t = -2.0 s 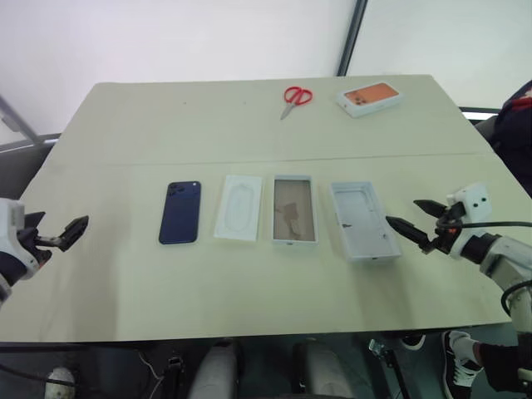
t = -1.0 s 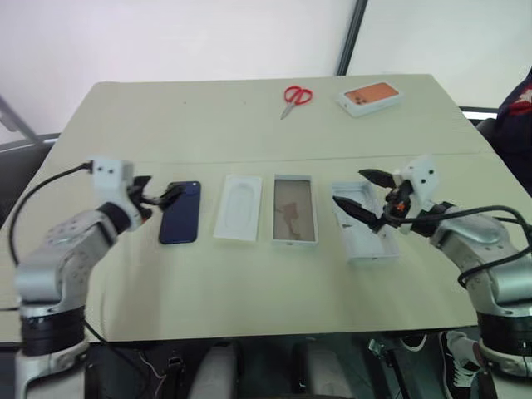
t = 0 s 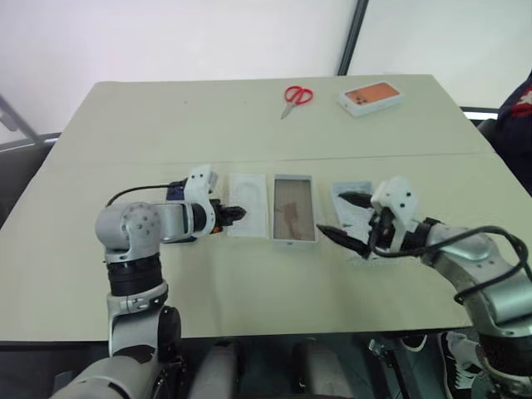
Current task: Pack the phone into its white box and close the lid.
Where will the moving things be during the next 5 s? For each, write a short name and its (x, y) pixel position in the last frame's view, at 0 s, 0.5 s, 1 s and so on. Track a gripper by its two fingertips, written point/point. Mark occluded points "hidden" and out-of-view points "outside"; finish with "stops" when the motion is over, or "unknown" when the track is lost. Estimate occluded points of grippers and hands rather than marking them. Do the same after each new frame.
white insert tray: (248, 205) (266, 198) (283, 190) (297, 193) (306, 206) (305, 209) (305, 209) (298, 207) stops
left gripper: (246, 212)/(233, 216) (253, 205)/(251, 211) (269, 197)/(267, 204) (282, 199)/(282, 205) (301, 203)/(283, 204) (278, 180)/(254, 182) (242, 218)/(218, 193) (245, 239)/(224, 211) stops
right gripper: (316, 224)/(338, 195) (326, 234)/(346, 204) (337, 234)/(358, 205) (342, 234)/(363, 205) (342, 233)/(364, 205) (327, 207)/(337, 194) (308, 194)/(309, 190) (287, 191)/(289, 187) (290, 190)/(293, 185) (297, 222)/(298, 219) (296, 231)/(297, 227)

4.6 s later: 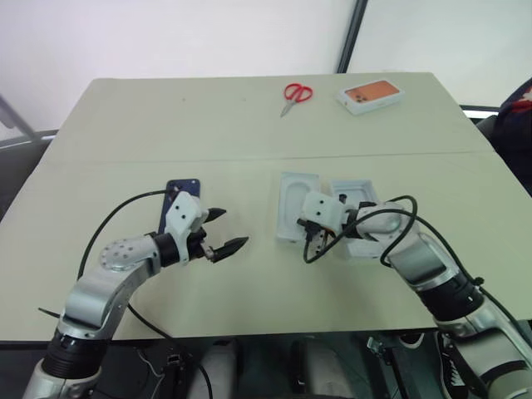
white insert tray: (298, 207) (296, 209) (294, 211) (289, 218) (282, 226) stops
white box base with brown interior: (298, 209) (297, 211) (295, 213) (290, 220) (283, 229) stops
left gripper: (249, 238)/(227, 210) (245, 239)/(223, 212) (242, 240)/(220, 214) (234, 250)/(213, 222) (213, 255)/(191, 228) (170, 208)/(141, 202) (175, 213)/(147, 214) (188, 219)/(164, 224) (190, 215)/(170, 222) (189, 214)/(175, 222) (184, 216)/(177, 223)
right gripper: (297, 223)/(298, 219) (296, 233)/(297, 229) (295, 243)/(296, 239) (293, 257)/(293, 248) (285, 274)/(283, 244) (234, 214)/(234, 212) (211, 219)/(212, 216) (191, 228)/(192, 224) (194, 227)/(195, 224) (195, 229)/(196, 225) (201, 227)/(202, 224)

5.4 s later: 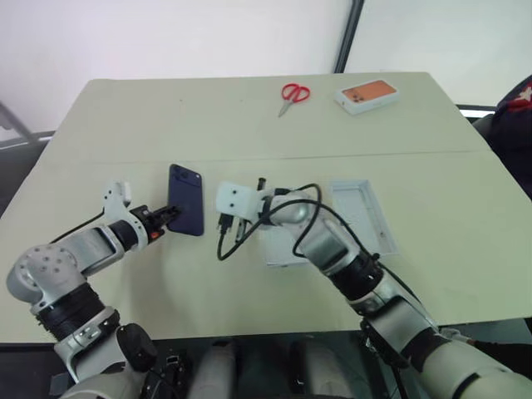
dark blue phone: (185, 200) (221, 209) (258, 218) (282, 225) (285, 225) (286, 226) (286, 226) (287, 226) (295, 226) (311, 227) (323, 230)
white insert tray: (282, 226) (284, 226) (286, 226) (288, 226) (288, 226) (288, 226) (288, 226) (288, 226) (296, 226) (312, 227) (324, 230)
white box base with brown interior: (283, 229) (284, 229) (286, 229) (288, 229) (288, 229) (288, 229) (288, 229) (288, 228) (296, 228) (312, 228) (324, 231)
white box lid with blue phone picture: (364, 221) (364, 221) (364, 221) (364, 221) (364, 221) (364, 221) (364, 221) (364, 221) (367, 222) (373, 223) (378, 222)
left gripper: (181, 209)/(177, 215) (215, 217)/(211, 223) (252, 225)/(248, 231) (277, 228)/(271, 237) (283, 222)/(268, 237) (260, 229)/(246, 236) (233, 224)/(230, 226) (260, 232)/(258, 235) (272, 235)/(270, 237) (288, 234)/(285, 236) (300, 236)/(297, 238)
right gripper: (219, 219)/(220, 216) (260, 216)/(261, 213) (299, 217)/(300, 214) (322, 217)/(323, 214) (321, 217)/(322, 214) (320, 214)/(320, 211) (320, 213)/(321, 211) (314, 226)/(315, 222) (319, 230)/(320, 226) (336, 236)/(337, 233) (348, 240)/(349, 237)

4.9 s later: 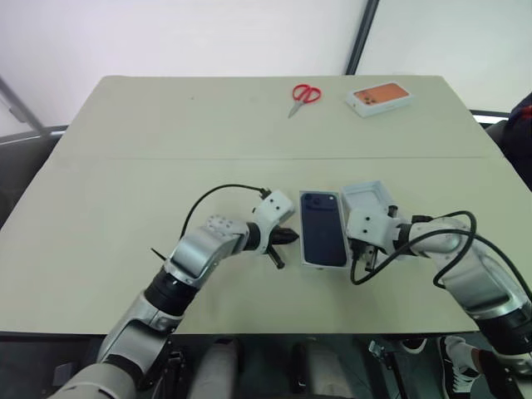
white box lid with blue phone picture: (377, 222) (381, 221) (380, 220) (373, 216) (333, 196) (293, 175) (289, 196) (298, 213) (307, 229) (311, 234) (313, 234)
left gripper: (299, 235)/(297, 238) (303, 237)/(300, 239) (286, 232)/(284, 235) (265, 229)/(263, 231) (254, 220)/(251, 222) (242, 211)/(239, 214) (257, 214)/(255, 217) (283, 219)/(281, 221) (296, 216)/(294, 218) (276, 222)/(274, 225) (279, 230)/(276, 233)
right gripper: (347, 240)/(348, 237) (351, 240)/(352, 237) (357, 245)/(366, 216) (352, 235)/(355, 215) (319, 216)/(325, 207) (286, 197)/(294, 199) (291, 198)/(299, 201) (315, 196)/(322, 197) (334, 198)/(346, 192) (345, 208)/(354, 201) (339, 216)/(341, 214)

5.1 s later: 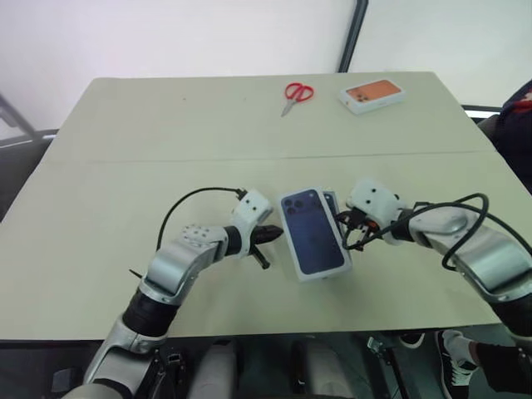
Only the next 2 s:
white box lid with blue phone picture: (313, 234) (322, 225) (323, 226) (325, 229) (327, 229)
left gripper: (283, 230)/(281, 233) (293, 215)/(291, 218) (295, 214)/(293, 217) (297, 218)/(295, 220) (300, 193)/(298, 196)
right gripper: (335, 218)/(338, 215) (344, 216)/(346, 214) (346, 217)/(347, 214) (346, 220)/(347, 217) (346, 228)/(348, 225)

